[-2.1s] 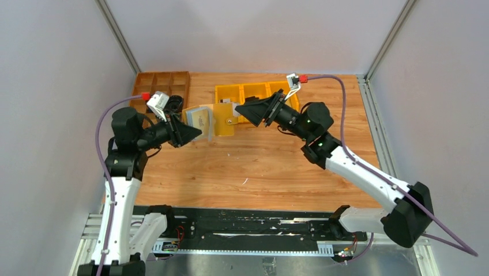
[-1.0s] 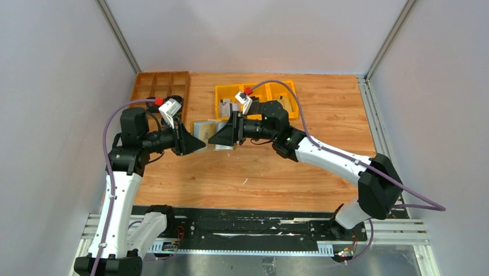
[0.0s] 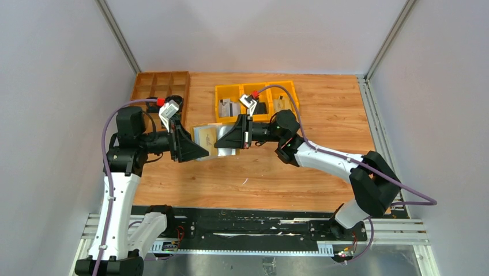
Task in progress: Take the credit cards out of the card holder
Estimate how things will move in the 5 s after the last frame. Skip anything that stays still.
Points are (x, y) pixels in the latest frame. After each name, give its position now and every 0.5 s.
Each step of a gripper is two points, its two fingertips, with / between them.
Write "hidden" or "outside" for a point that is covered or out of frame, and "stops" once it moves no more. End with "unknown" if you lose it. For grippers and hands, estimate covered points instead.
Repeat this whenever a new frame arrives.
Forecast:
gold credit card: (208, 141) (213, 146) (213, 145) (212, 144) (215, 146) (218, 146) (219, 144) (221, 142) (243, 126) (270, 102) (279, 97)
robot's left gripper: (208, 148)/(209, 152) (210, 152)/(210, 155) (209, 151)/(210, 154) (208, 150)/(209, 153) (209, 151)/(209, 156) (209, 151)/(209, 154) (209, 149)/(209, 151) (208, 148)/(209, 150) (205, 136)/(207, 138) (203, 141)/(205, 142) (205, 141)/(207, 143)
robot's right gripper: (214, 145)/(214, 145) (221, 150)/(221, 150) (223, 151)/(221, 149) (218, 147)/(218, 146) (221, 148)/(221, 148) (226, 148)/(226, 148) (225, 145)/(223, 143) (222, 142)/(222, 142) (257, 120)/(257, 120) (292, 81)/(292, 81) (281, 96)/(281, 96)

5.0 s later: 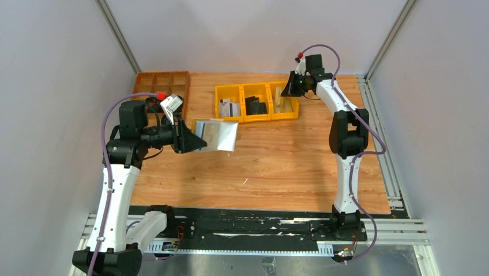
yellow card holder: (215, 136) (216, 136) (216, 137) (217, 137) (217, 138) (216, 141) (217, 142) (218, 143) (218, 144) (219, 148) (220, 152)
gold credit card: (279, 97) (283, 101) (285, 104) (286, 106) (287, 107) (287, 128) (287, 131) stops
yellow three-compartment bin: (257, 101) (260, 101) (261, 102) (262, 102) (262, 103) (261, 124) (260, 126) stops
robot's left gripper: (205, 141)/(207, 143) (205, 141)/(207, 143) (205, 142)/(207, 144) (205, 143)/(207, 145) (205, 143)/(207, 145) (204, 146)/(206, 149) (205, 148)/(207, 151) (206, 148)/(207, 151) (206, 149)/(208, 152) stops
robot's right gripper: (282, 95)/(282, 95) (286, 101)/(289, 102) (281, 99)/(291, 99) (271, 100)/(281, 98) (275, 105)/(278, 104) (273, 127)/(277, 126) (255, 112)/(273, 111) (230, 117)/(235, 111) (223, 141)/(223, 135) (224, 147)/(224, 147) (225, 151)/(225, 151)

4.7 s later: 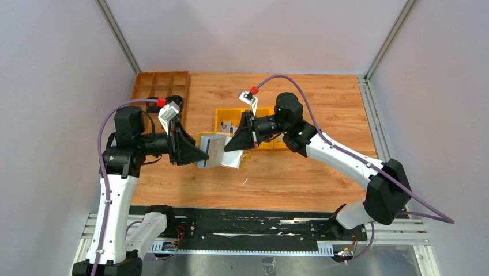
yellow card holder: (220, 151) (220, 152) (220, 154) (221, 156) (219, 157) (217, 154) (215, 149) (213, 144) (211, 139) (212, 140) (213, 143)
black credit card: hidden hidden hidden hidden (209, 158) (209, 155) (209, 150) (208, 145) stops
robot's left gripper: (208, 151)/(209, 156) (208, 151)/(209, 155) (208, 155)/(208, 162) (208, 157)/(208, 162) (206, 149)/(208, 155) (208, 156)/(208, 163) (207, 152)/(208, 154) (202, 143)/(203, 145) (205, 142)/(206, 144) (207, 142)/(208, 144) (208, 145)/(208, 149)
robot's right gripper: (224, 149)/(224, 149) (226, 152)/(226, 152) (226, 153)/(226, 153) (226, 154)/(226, 154) (225, 155)/(225, 155) (222, 156)/(222, 156) (226, 151)/(224, 146) (244, 125)/(248, 118) (217, 141)/(218, 136) (214, 141)/(215, 139) (215, 144)/(215, 144)

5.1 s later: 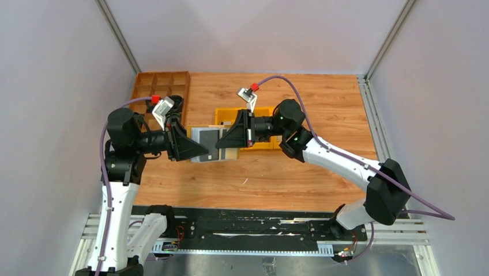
robot's right gripper: (216, 145)/(216, 145) (220, 149)/(220, 149) (223, 149)/(222, 147) (218, 146)/(218, 146) (220, 147)/(220, 147) (225, 148)/(225, 148) (221, 149)/(220, 147) (218, 148)/(218, 148) (218, 149)/(218, 149) (223, 150)/(223, 150) (227, 151)/(226, 150)

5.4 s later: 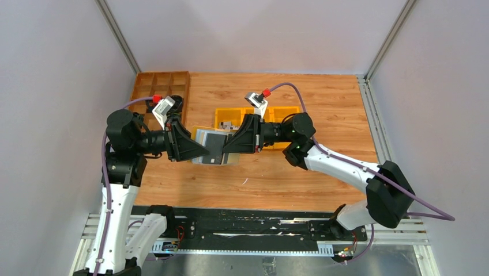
yellow card holder: (215, 146) (218, 150) (219, 150) (219, 147) (219, 142) (220, 142) (217, 140) (211, 139) (215, 141) (217, 139) (216, 132)
black credit card: (214, 149) (216, 152) (218, 151) (219, 148) (219, 143) (224, 143) (243, 135) (258, 126) (258, 130) stops
robot's left gripper: (210, 148)/(210, 151) (209, 149)/(209, 152) (210, 149)/(209, 152) (209, 147)/(210, 149) (209, 141)/(209, 143) (209, 141)/(209, 143) (205, 137)/(207, 139) (201, 139)/(203, 141) (204, 140)/(206, 142) (206, 139)/(207, 141) (203, 130)/(204, 132)
robot's right gripper: (223, 149)/(222, 148) (224, 151)/(224, 151) (227, 152)/(227, 152) (230, 152)/(228, 150) (226, 147)/(224, 146) (229, 144)/(229, 144) (253, 130)/(253, 130) (262, 123)/(262, 123) (258, 130)/(258, 130) (254, 116)/(264, 117) (259, 115)/(263, 114)

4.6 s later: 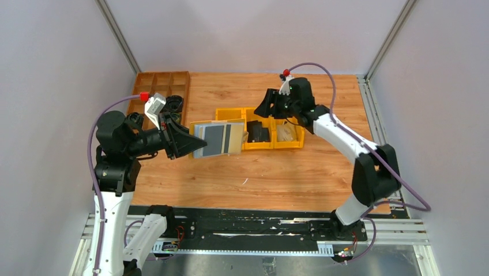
yellow card holder: (217, 139) (216, 131) (214, 125) (212, 132) (209, 139) (206, 153) (204, 165) (209, 156) (214, 152) (220, 170) (225, 183)
robot's left gripper: (206, 138)/(207, 141) (203, 128)/(204, 130) (203, 126)/(204, 128) (201, 126)/(205, 133) (194, 128)/(206, 148) (209, 150)/(210, 158) (211, 160)/(211, 160) (209, 143)/(209, 144) (206, 136)/(210, 146) (205, 144)/(210, 156) (209, 162)/(210, 170)
robot's right gripper: (254, 112)/(265, 113) (258, 117)/(261, 115) (239, 129)/(237, 123) (231, 130)/(231, 130) (226, 142)/(226, 142) (221, 163)/(221, 163) (217, 167)/(217, 161) (215, 148)/(214, 144) (216, 144)/(216, 144) (219, 171)/(219, 171) (221, 178)/(221, 178)

